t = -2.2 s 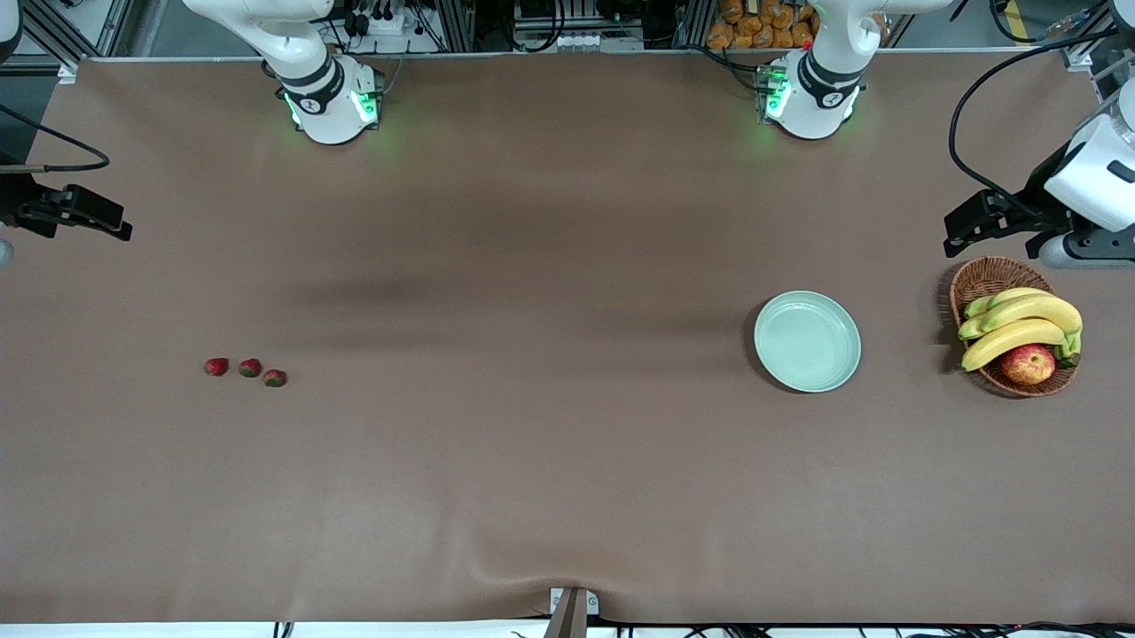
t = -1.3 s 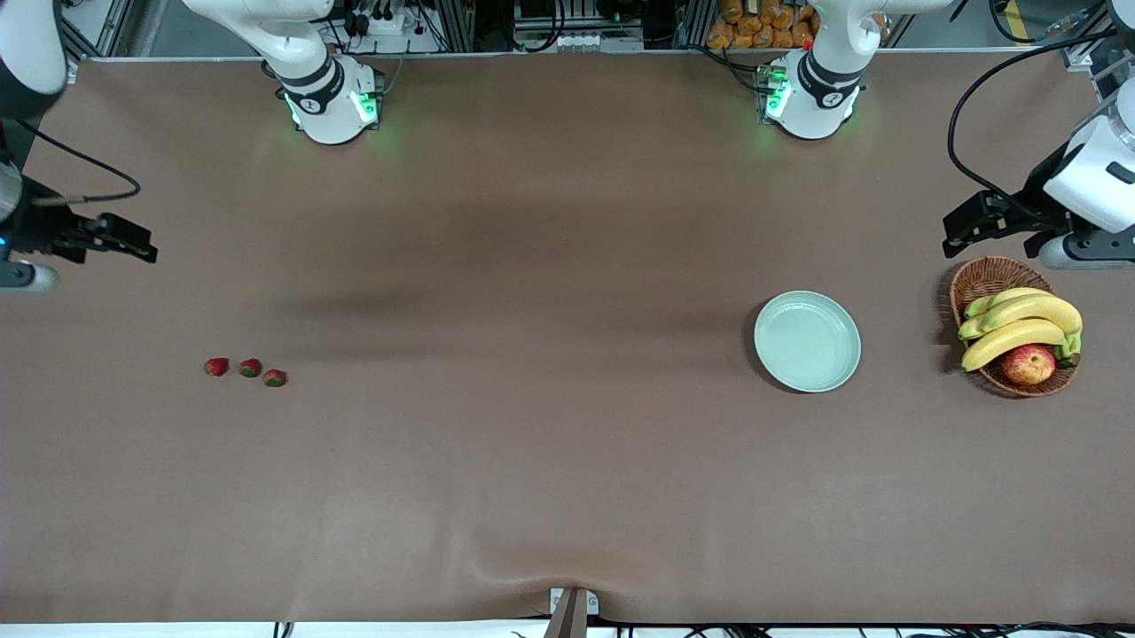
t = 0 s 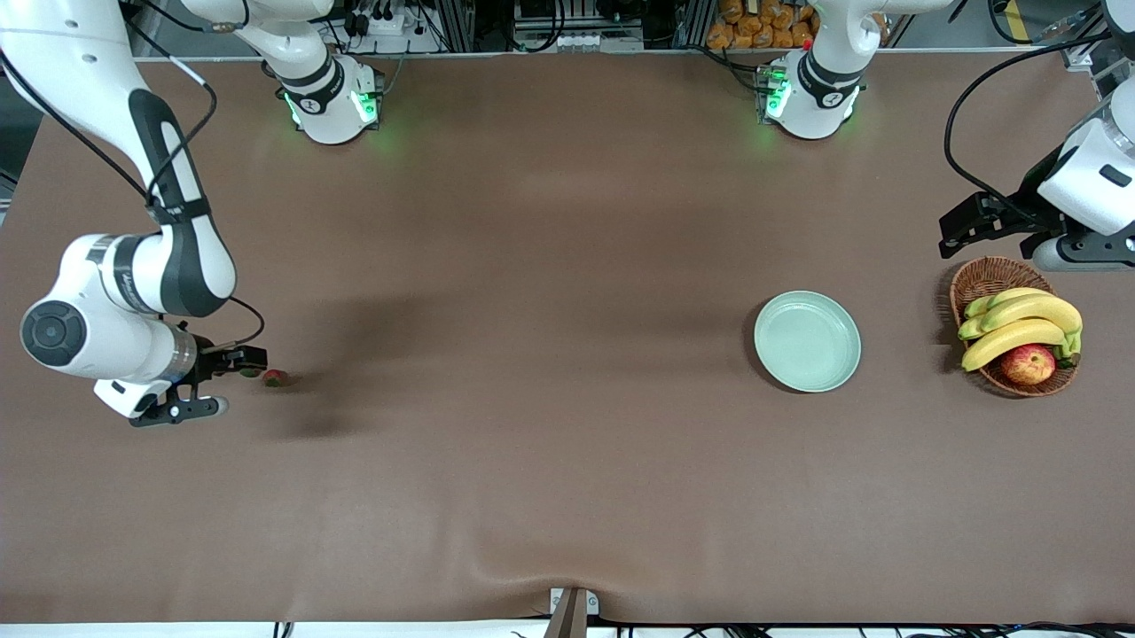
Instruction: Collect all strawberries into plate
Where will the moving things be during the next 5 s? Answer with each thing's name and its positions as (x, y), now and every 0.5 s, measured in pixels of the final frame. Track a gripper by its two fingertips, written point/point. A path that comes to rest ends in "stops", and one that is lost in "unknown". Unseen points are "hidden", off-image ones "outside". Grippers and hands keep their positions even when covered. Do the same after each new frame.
robot's left gripper: (945, 254)/(1020, 253) (943, 255)/(1018, 254) (943, 255)/(1018, 254) (943, 255)/(1018, 255) (943, 256)/(1017, 255) (942, 256)/(1016, 256) (941, 257)/(1016, 256) (937, 258)/(1011, 258) (908, 267)/(978, 269) (875, 275)/(943, 280) (834, 298)/(897, 304)
robot's right gripper: (210, 374)/(261, 365) (217, 387)/(265, 373) (229, 393)/(273, 371) (241, 391)/(283, 369) (246, 391)/(283, 371) (260, 385)/(274, 377) (270, 388)/(285, 379) (383, 371)/(398, 362) (492, 352)/(508, 347) (556, 344)/(571, 341) (568, 344)/(584, 342)

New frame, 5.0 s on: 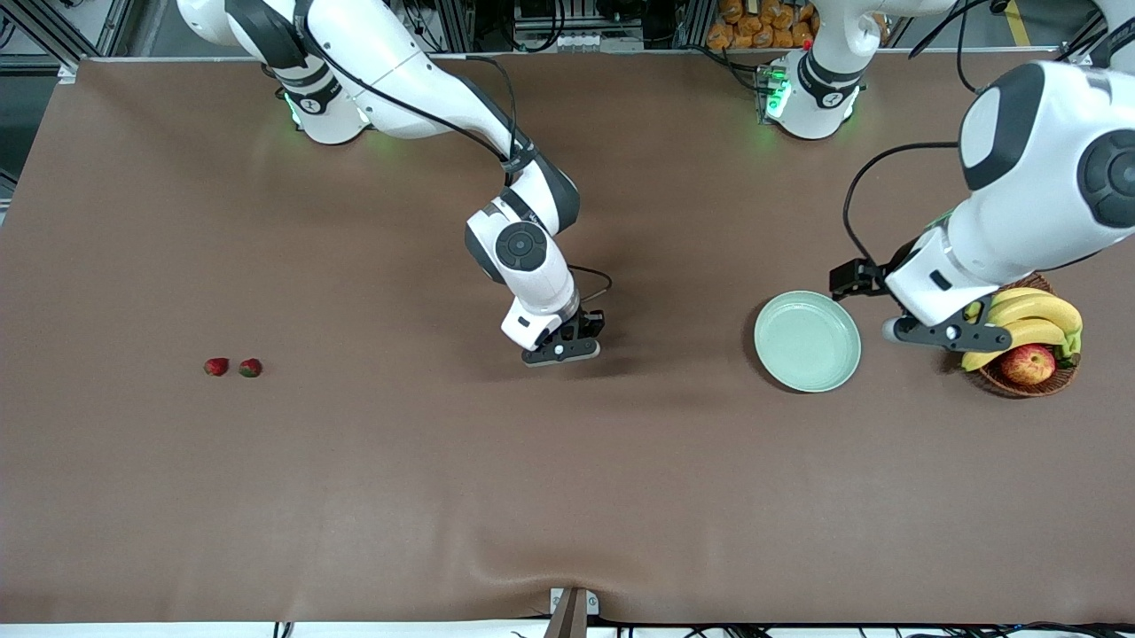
robot's left gripper: (835, 296)/(899, 303) (770, 307)/(831, 314) (719, 323)/(778, 326) (656, 341)/(712, 344) (603, 351)/(654, 354) (564, 345)/(612, 349) (560, 338)/(601, 342) (563, 340)/(599, 343) (567, 341)/(591, 344) stops
robot's right gripper: (568, 344)/(584, 342) (555, 353)/(593, 346) (495, 364)/(546, 360) (357, 375)/(406, 375) (258, 379)/(307, 380) (199, 377)/(247, 377) (222, 368)/(267, 368) stops

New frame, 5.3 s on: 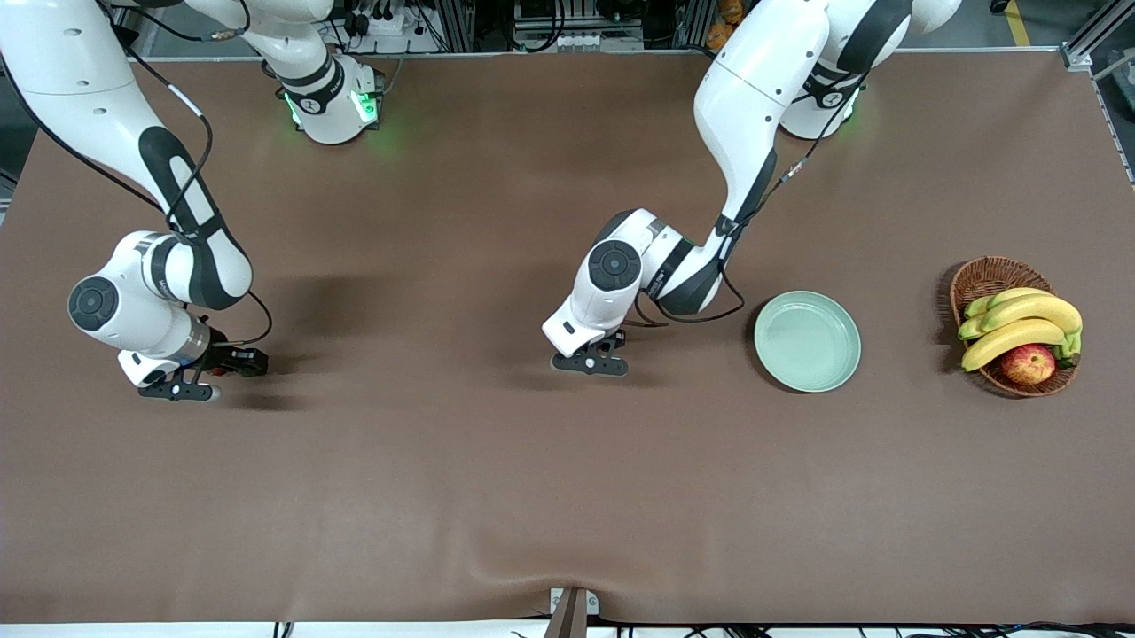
dark red strawberry: hidden (250, 369) hidden hidden hidden hidden hidden hidden hidden hidden (601, 330)
robot's left gripper: (571, 349)/(587, 351) (603, 365)/(620, 366) (675, 346)/(693, 346) (782, 324)/(800, 324) (806, 334)/(823, 334) (791, 343)/(824, 345) (782, 345)/(830, 348) (749, 346)/(799, 349) (704, 347)/(754, 349) (664, 350)/(713, 351) (608, 344)/(656, 344)
robot's right gripper: (231, 366)/(262, 368) (242, 369)/(256, 369) (270, 380)/(285, 378) (383, 371)/(399, 367) (492, 336)/(508, 334) (572, 326)/(587, 327) (594, 322)/(608, 324) (584, 325)/(605, 328) (570, 328)/(615, 333) (523, 332)/(571, 342) (399, 351)/(450, 362)

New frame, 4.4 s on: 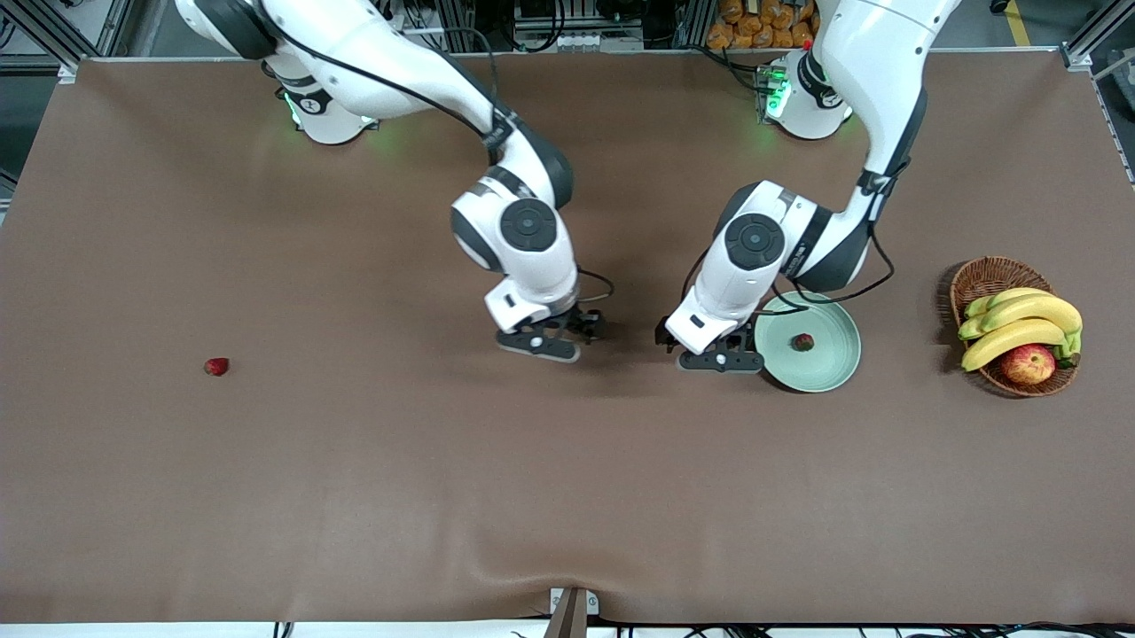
bright red strawberry: (216, 367) (216, 367) hidden hidden (216, 367) (216, 367) (216, 367) (216, 367) (216, 367) (248, 381) (332, 368)
robot's left gripper: (669, 350)/(719, 350) (621, 345)/(670, 345) (583, 344)/(629, 346) (576, 332)/(618, 335) (585, 330)/(617, 332) (587, 331)/(615, 333) (591, 331)/(612, 333) (594, 334)/(610, 335) (621, 339)/(637, 340) (723, 350)/(741, 350) (778, 326)/(796, 327)
robot's right gripper: (537, 330)/(585, 340) (427, 348)/(478, 358) (295, 361)/(346, 374) (171, 365)/(223, 373) (169, 373)/(217, 380) (182, 367)/(226, 374) (188, 359)/(231, 366) (198, 359)/(232, 365) (212, 362)/(226, 364) (232, 382)/(248, 382) (326, 371)/(342, 367)

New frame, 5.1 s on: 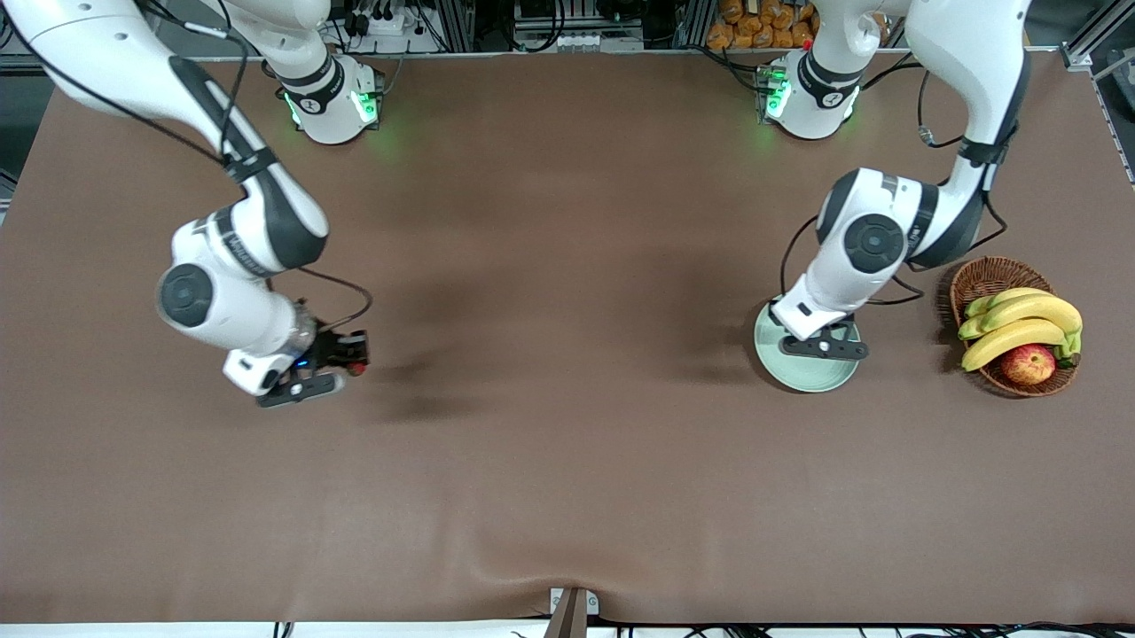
bright red strawberry: (357, 363) (477, 326) hidden hidden hidden (571, 333) (571, 333) hidden hidden hidden hidden
robot's left gripper: (787, 328)/(804, 330) (788, 339)/(805, 341) (772, 341)/(818, 347) (758, 351)/(808, 359) (736, 357)/(786, 367) (666, 351)/(715, 359) (597, 346)/(645, 355) (552, 328)/(598, 339) (560, 330)/(599, 339) (560, 332)/(591, 340) (557, 330)/(585, 338)
robot's right gripper: (350, 363)/(365, 359) (463, 329)/(479, 326) (539, 318)/(555, 317) (565, 324)/(580, 323) (558, 333)/(587, 331) (468, 346)/(520, 346) (342, 366)/(400, 360) (178, 315)/(240, 306) (80, 236)/(145, 232) (39, 210)/(108, 207) (24, 220)/(96, 217)

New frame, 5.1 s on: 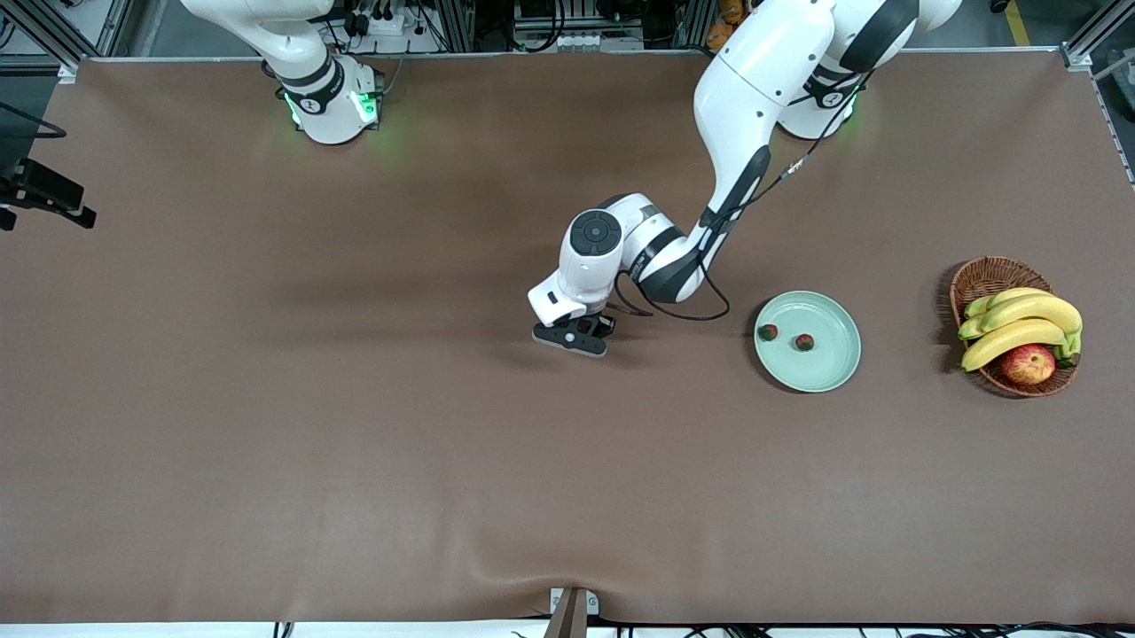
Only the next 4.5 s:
robot's left gripper: (561, 333)/(581, 338) (569, 342)/(584, 346) (636, 359)/(653, 361) (759, 361)/(776, 362) (820, 347)/(837, 348) (817, 354)/(845, 358) (809, 368)/(860, 375) (828, 396)/(884, 404) (878, 396)/(944, 402) (877, 318)/(948, 325)

